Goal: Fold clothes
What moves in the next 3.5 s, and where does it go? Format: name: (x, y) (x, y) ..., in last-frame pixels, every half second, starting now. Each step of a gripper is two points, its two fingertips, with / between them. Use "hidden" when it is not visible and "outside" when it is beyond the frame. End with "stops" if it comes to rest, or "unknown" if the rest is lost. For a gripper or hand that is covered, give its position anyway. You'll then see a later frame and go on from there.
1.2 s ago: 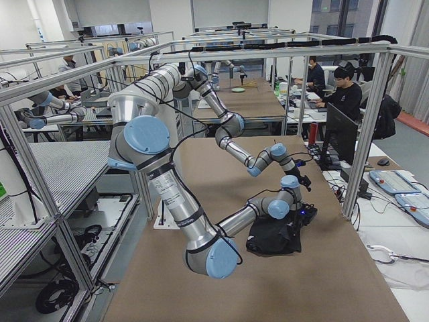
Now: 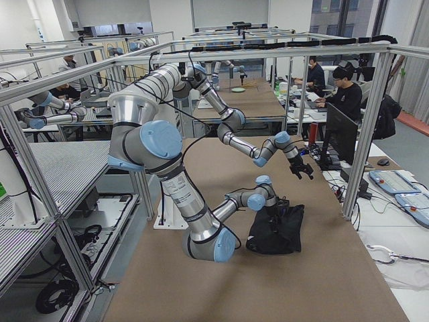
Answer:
black garment: (277, 231) (284, 233) stops
left gripper: (275, 233)/(276, 230) (301, 247)/(301, 244) (322, 267)/(323, 263) (342, 287)/(344, 282) (354, 299)/(357, 293) outside outside outside
right gripper: (300, 178)/(312, 178) (299, 178)/(311, 178) (291, 170)/(300, 169) (283, 159)/(287, 158) (269, 142)/(271, 141) (256, 126)/(260, 125) (253, 121)/(257, 121) (250, 116)/(254, 116)

